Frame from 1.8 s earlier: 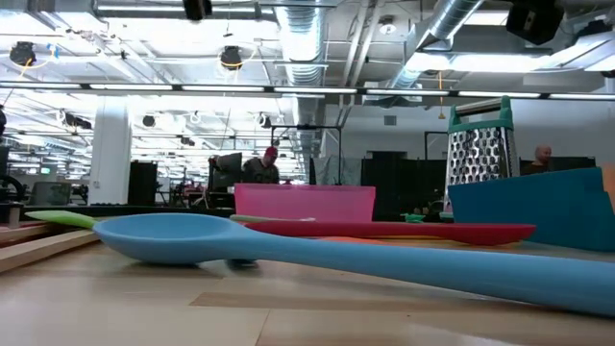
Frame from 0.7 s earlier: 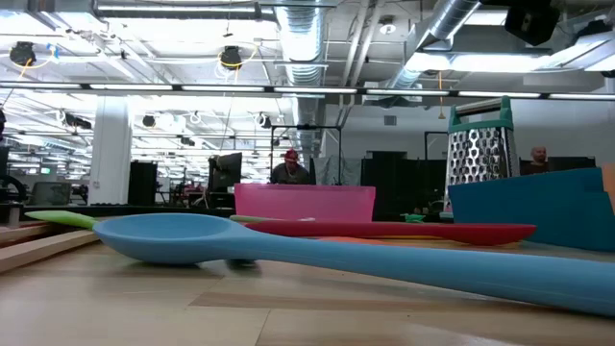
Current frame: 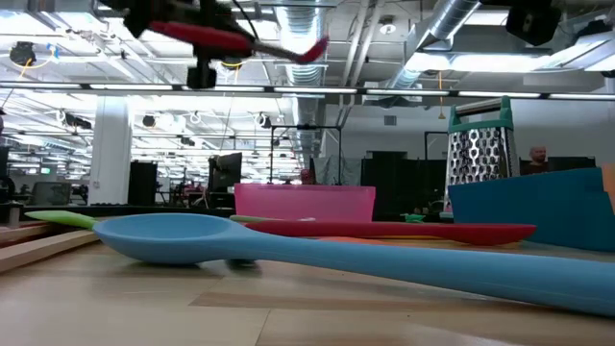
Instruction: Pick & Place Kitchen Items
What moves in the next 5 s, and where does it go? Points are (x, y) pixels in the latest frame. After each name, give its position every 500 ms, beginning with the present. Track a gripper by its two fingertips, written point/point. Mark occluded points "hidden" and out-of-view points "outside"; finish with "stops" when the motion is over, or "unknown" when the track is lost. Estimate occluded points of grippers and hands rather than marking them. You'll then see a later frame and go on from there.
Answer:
red slotted spoon with metal shaft: (242, 43) (264, 90) (260, 122) (260, 143) (265, 153) (267, 166) (269, 171) (266, 177) (264, 183) stops
robot's left gripper: (255, 49)/(256, 44) (263, 94)/(265, 91) (242, 123)/(243, 122) (245, 151)/(246, 151) (253, 153)/(254, 154) (255, 168)/(255, 169) (258, 169)/(259, 170) (272, 164)/(273, 165) (276, 131)/(282, 129) outside (196, 6)/outside
robot's right gripper: outside/(483, 4) outside/(483, 4) outside/(473, 15) outside/(469, 20) outside/(469, 20) outside/(469, 19) outside/(470, 21) outside/(470, 21) outside/(470, 20) outside/(472, 24) outside/(473, 25)

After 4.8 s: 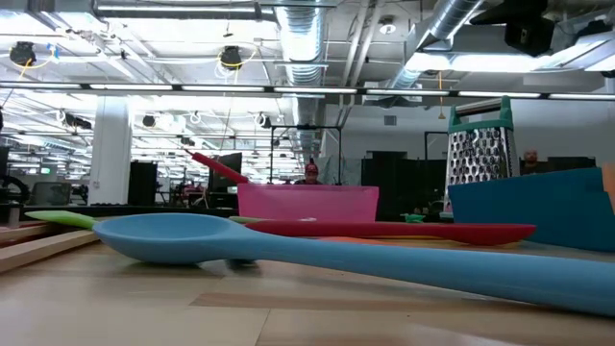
light blue spoon: (356, 259) (356, 259) (356, 259) (356, 259) (356, 259) (356, 259) (356, 259) (356, 257) (356, 222) (360, 108) hidden
robot's left gripper: outside (209, 19)/outside (288, 58)/(279, 22) (308, 69)/(292, 31) (368, 79)/(363, 42) (366, 183)/(358, 169) (325, 229)/(301, 227) (295, 260)/(275, 266) (296, 257)/(295, 257) (340, 21)/(340, 20) outside
robot's right gripper: outside/(472, 24) outside/(479, 21) (497, 7)/(493, 35) (495, 9)/(493, 36) (492, 23)/(490, 49) (504, 6)/(499, 36) outside/(514, 20) outside/(520, 16) outside/(520, 16) outside outside

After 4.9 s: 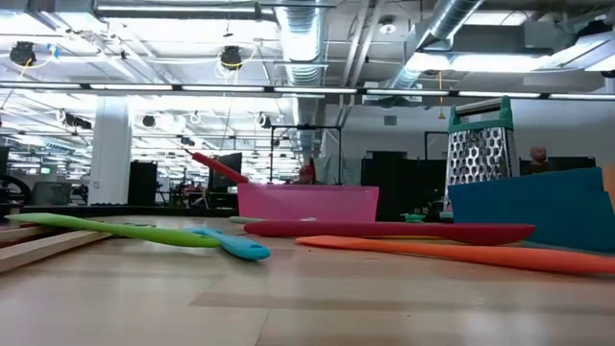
light blue spoon: hidden hidden hidden hidden hidden (244, 4) (275, 16) (290, 19) (293, 12) (296, 5) (298, 3)
robot's left gripper: outside outside outside outside outside outside outside (286, 21)/(286, 20) outside outside outside
robot's right gripper: outside outside outside outside outside outside outside outside outside/(387, 1) outside/(329, 19) outside/(309, 21)

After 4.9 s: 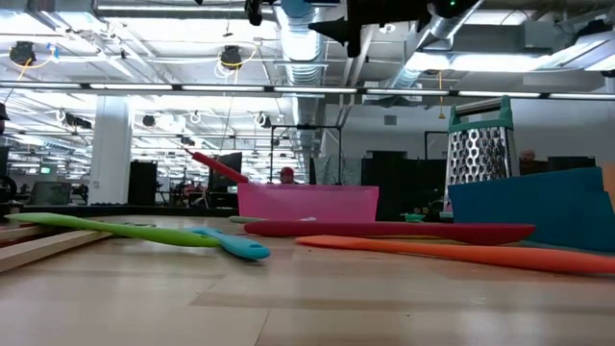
light blue spoon: (297, 4) (300, 2) (310, 3) (333, 15) (362, 35) (378, 58) (380, 72) (367, 76) (357, 74) stops
robot's left gripper: outside outside outside outside (303, 24)/(306, 3) (290, 21)/outside (291, 18)/outside (298, 38)/(293, 9) (307, 39)/(299, 6) (312, 52)/(305, 20) (305, 65)/(300, 34)
robot's right gripper: outside/(309, 23) outside/(307, 12) (308, 5)/(308, 6) (349, 31)/(349, 31) (382, 62)/(383, 62) (416, 80)/(416, 80) (429, 96)/(429, 96) (417, 106)/(417, 106) (413, 100)/(413, 100) stops

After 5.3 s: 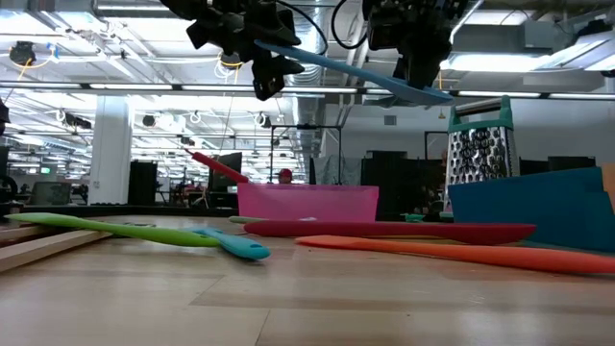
light blue spoon: (356, 72) (356, 75) (355, 76) (345, 88) (324, 117) (304, 145) (286, 170) (272, 190) stops
robot's left gripper: (302, 66)/(300, 44) (302, 69)/(301, 55) (302, 64)/(302, 59) (303, 70)/(303, 66) (295, 103)/(297, 100) (278, 123)/(280, 122) (268, 144)/(271, 143) (262, 148)/(273, 143) (251, 59)/(259, 48) outside outside
robot's right gripper: (412, 98)/(412, 98) (411, 99)/(411, 99) (410, 99)/(410, 99) (406, 86)/(402, 99) (407, 25)/(405, 44) (430, 3)/(431, 18) (434, 14)/(434, 27) (434, 15)/(433, 28) (434, 24)/(436, 37) outside outside

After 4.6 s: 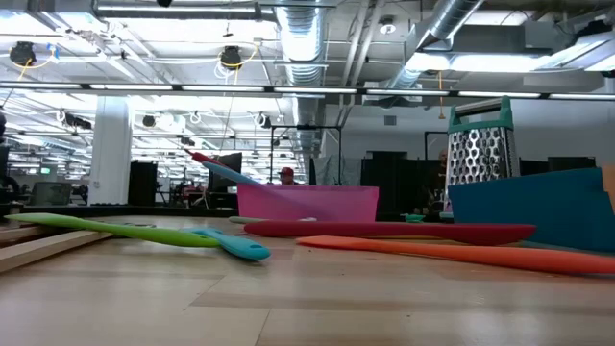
lime green spatula: (112, 229) (112, 229) (112, 229) (112, 229) (112, 229) (112, 229) (112, 229) (119, 226) (113, 216) (172, 116) (233, 22)
turquoise utensil: (227, 241) (227, 241) (227, 241) (227, 241) (227, 241) (227, 241) (227, 241) (236, 240) (243, 240) stops
robot's left gripper: outside outside (167, 54)/(161, 32) (121, 124)/(98, 106) (123, 175)/(94, 159) (154, 199)/(124, 190) (158, 233)/(124, 232) (142, 250)/(126, 251) (147, 233)/(146, 233) (215, 110)/(215, 110) outside
robot's right gripper: outside outside outside outside outside/(473, 3) outside/(474, 10) outside/(474, 10) outside/(474, 10) outside/(475, 10) outside/(472, 13) (418, 19)/(418, 40)

